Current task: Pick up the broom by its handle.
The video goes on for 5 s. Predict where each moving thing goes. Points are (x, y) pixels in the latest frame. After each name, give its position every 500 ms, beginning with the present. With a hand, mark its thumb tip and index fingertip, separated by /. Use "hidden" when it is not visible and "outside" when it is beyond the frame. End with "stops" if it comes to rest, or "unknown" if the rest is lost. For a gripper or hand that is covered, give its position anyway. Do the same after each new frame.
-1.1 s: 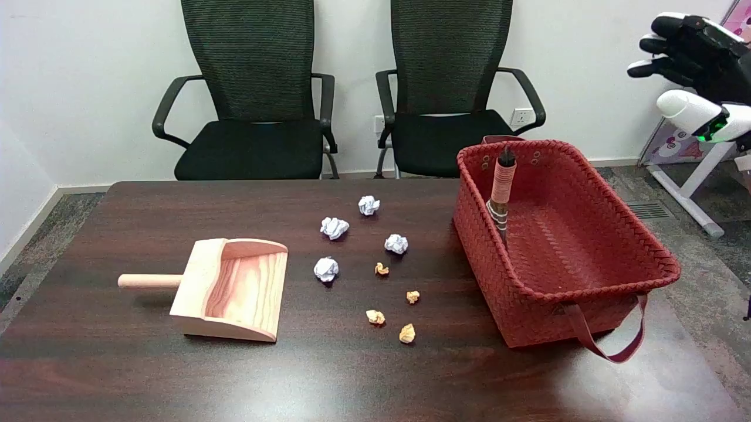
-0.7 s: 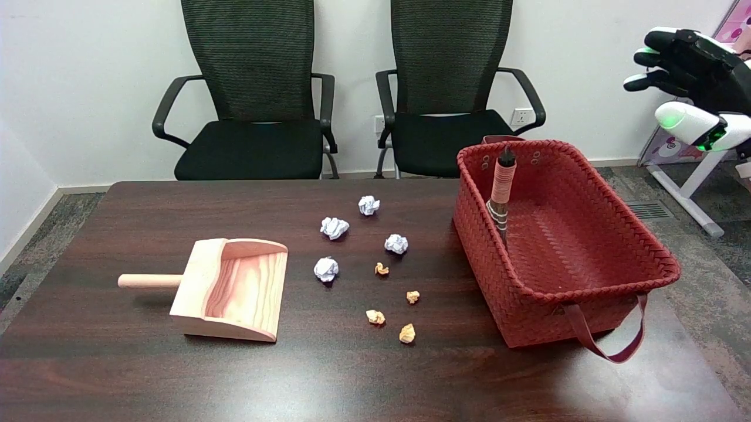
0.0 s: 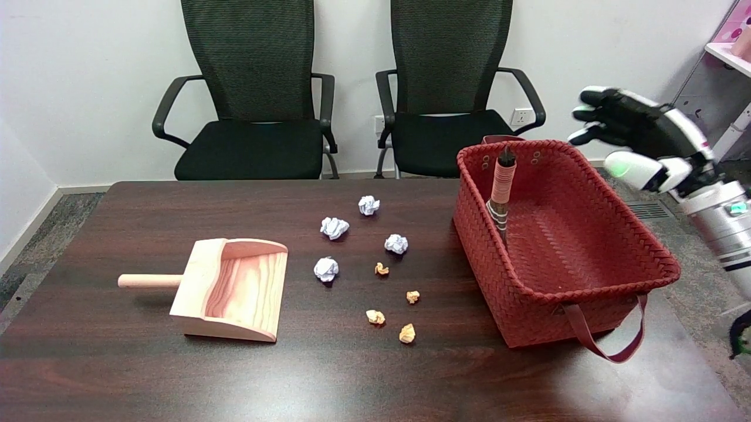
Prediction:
black and white robot hand: (607, 164)/(581, 96) (557, 183)/(536, 124) (528, 186)/(511, 126) (510, 182)/(495, 125) (502, 174)/(488, 124) (498, 164)/(486, 124) (494, 158)/(483, 125) (487, 158)/(476, 128) (478, 167)/(469, 129) (471, 172)/(465, 132) (469, 175)/(458, 150)

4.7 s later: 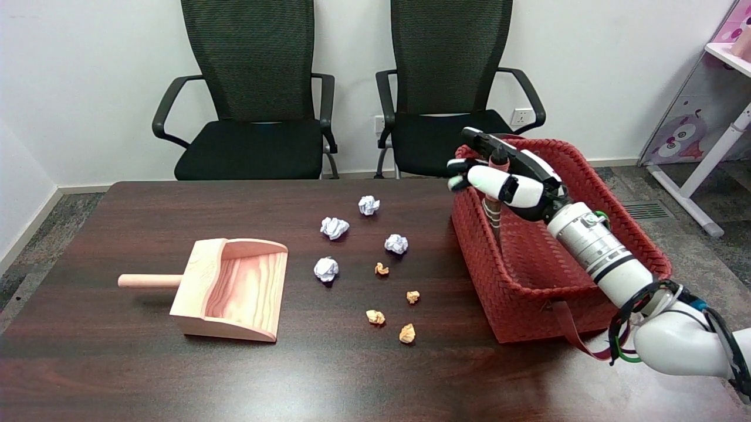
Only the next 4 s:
small broom with pink handle: (495, 211) (498, 214) (501, 215) (502, 214) (515, 197) (531, 176) (535, 147) (521, 108) (513, 84)
black and white robot hand: (469, 173)/(462, 136) (468, 175)/(455, 159) (469, 170)/(470, 184) (471, 164)/(478, 190) (482, 140)/(492, 168) (495, 111)/(508, 141) (499, 75)/(513, 106) (492, 28)/(503, 59) (487, 0)/(496, 32)

